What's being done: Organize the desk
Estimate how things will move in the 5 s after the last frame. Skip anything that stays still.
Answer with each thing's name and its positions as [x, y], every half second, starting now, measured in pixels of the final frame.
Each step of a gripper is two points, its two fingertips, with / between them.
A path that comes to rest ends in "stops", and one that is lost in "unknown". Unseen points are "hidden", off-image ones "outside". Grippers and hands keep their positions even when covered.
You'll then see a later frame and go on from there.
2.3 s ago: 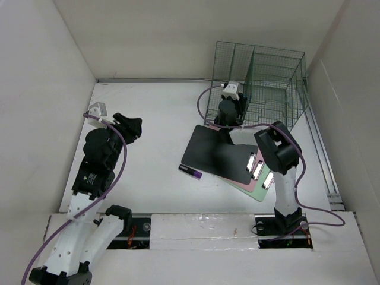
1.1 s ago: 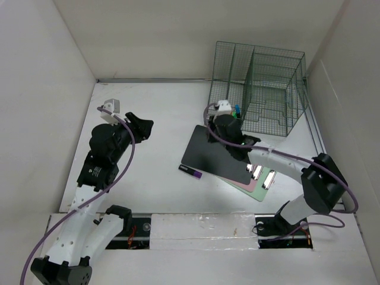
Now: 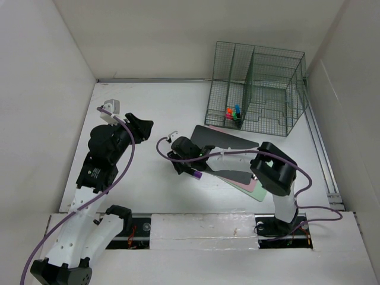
purple highlighter: [190, 172] [190, 172] [190, 172] [191, 171] [194, 171] [201, 162] [221, 126] [238, 95] [233, 97] [230, 102] hidden
robot's right gripper: [176, 168]/[182, 163] [173, 168]/[180, 163] [174, 170]/[180, 165] [176, 173]/[182, 167] [177, 171]/[181, 168] [186, 156]/[190, 154] [220, 103]/[224, 103] [234, 81]/[238, 80] [230, 82]/[234, 81] [221, 94]/[225, 93] [224, 97]/[228, 96]

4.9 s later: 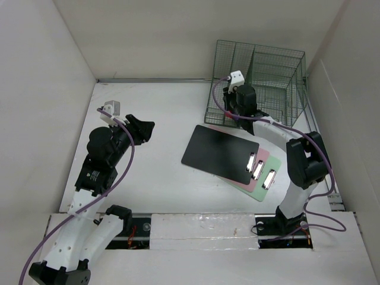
robot's left gripper: [144, 123]/[153, 122] [144, 123]/[153, 122] [144, 123]/[152, 122] [144, 123]/[152, 122] [144, 123]/[152, 122] [144, 123]/[153, 122] [149, 123]/[157, 122] [162, 127]/[170, 127] [213, 127]/[222, 129] [226, 120]/[234, 120] [225, 107]/[233, 107]
robot's right gripper: [224, 97]/[228, 96] [229, 91]/[233, 90] [229, 93]/[233, 92] [229, 94]/[233, 93] [232, 97]/[236, 97] [232, 103]/[236, 103] [235, 113]/[239, 113] [235, 110]/[237, 110] [251, 121]/[254, 122] [260, 127]/[264, 129] [257, 128]/[262, 130]

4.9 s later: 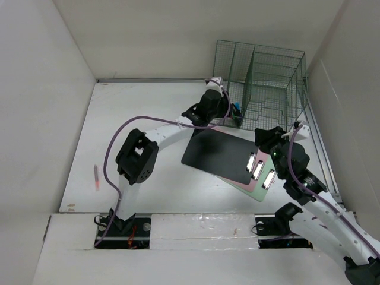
robot's left gripper: [224, 108]/[233, 107] [229, 106]/[237, 107] [235, 104]/[237, 105] [236, 104]/[239, 104] [234, 109]/[236, 109] [234, 109]/[237, 109] [225, 113]/[235, 114] [215, 104]/[228, 105] [193, 146]/[203, 146] [182, 149]/[192, 149] [182, 150]/[192, 150]
robot's right gripper: [257, 128]/[262, 130] [255, 128]/[260, 130] [253, 128]/[259, 130] [254, 127]/[260, 129] [255, 127]/[260, 129] [254, 127]/[260, 130] [253, 127]/[260, 130] [253, 132]/[253, 132] [251, 151]/[259, 157] [254, 160]/[258, 163] [245, 157]/[250, 160]

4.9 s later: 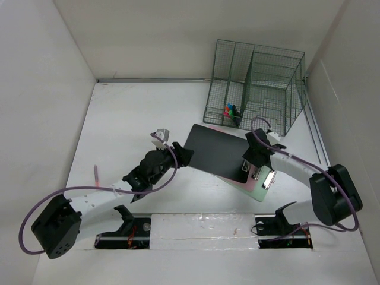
black clipboard: [218, 153] [205, 150] [202, 149] [202, 149] [202, 149] [205, 150] [205, 150] [205, 152] [204, 153] stops
robot's right gripper: [247, 157]/[252, 161] [230, 160]/[236, 163] [226, 154]/[239, 157] [229, 150]/[241, 152] [226, 152]/[227, 152] [220, 150]/[237, 151] [218, 149]/[235, 148] [219, 156]/[236, 156] [215, 163]/[233, 161] [212, 173]/[231, 170] [211, 175]/[230, 171]

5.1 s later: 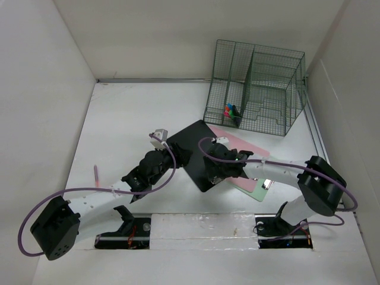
black clipboard: [202, 154] [202, 154] [202, 154] [202, 154] [200, 153] [194, 160] [194, 162] [196, 161] [195, 159] [188, 152] [182, 152]
robot's left gripper: [183, 150]/[192, 150] [184, 151]/[192, 151] [184, 151]/[192, 151] [184, 151]/[192, 151] [184, 151]/[192, 151] [184, 152]/[192, 152] [184, 152]/[192, 152] [184, 154]/[194, 154] [188, 163]/[199, 162] [194, 186]/[201, 180] [195, 181]/[201, 171]
robot's right gripper: [211, 175]/[230, 170] [221, 169]/[232, 168] [226, 170]/[232, 169] [213, 176]/[220, 176] [217, 170]/[219, 171] [219, 164]/[219, 164] [224, 166]/[224, 166] [227, 158]/[227, 158] [222, 152]/[222, 152] [214, 144]/[214, 144] [207, 146]/[207, 146]

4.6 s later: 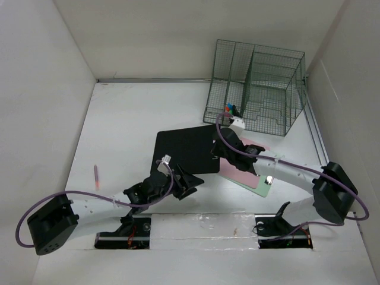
black clipboard: [186, 150] [182, 153] [180, 151] [179, 149] [177, 145] [179, 141] [180, 137] [179, 110] [260, 77] [294, 79] [280, 87]
robot's left gripper: [196, 187]/[203, 180] [194, 178]/[200, 169] [191, 173]/[194, 167] [183, 164]/[184, 163] [174, 158]/[174, 157] [176, 159]/[177, 158] [177, 160]/[177, 160] [166, 156]/[168, 151] [155, 153]/[162, 150] [164, 155]/[176, 154] [165, 159]/[177, 157]
robot's right gripper: [213, 145]/[213, 145] [207, 147]/[207, 147] [204, 153]/[204, 153] [203, 163]/[203, 163] [198, 163]/[211, 167] [191, 171]/[204, 176] [193, 159]/[195, 160] [188, 138]/[189, 138] [274, 92]/[274, 92] [283, 99]/[283, 100] [276, 106]/[276, 107]

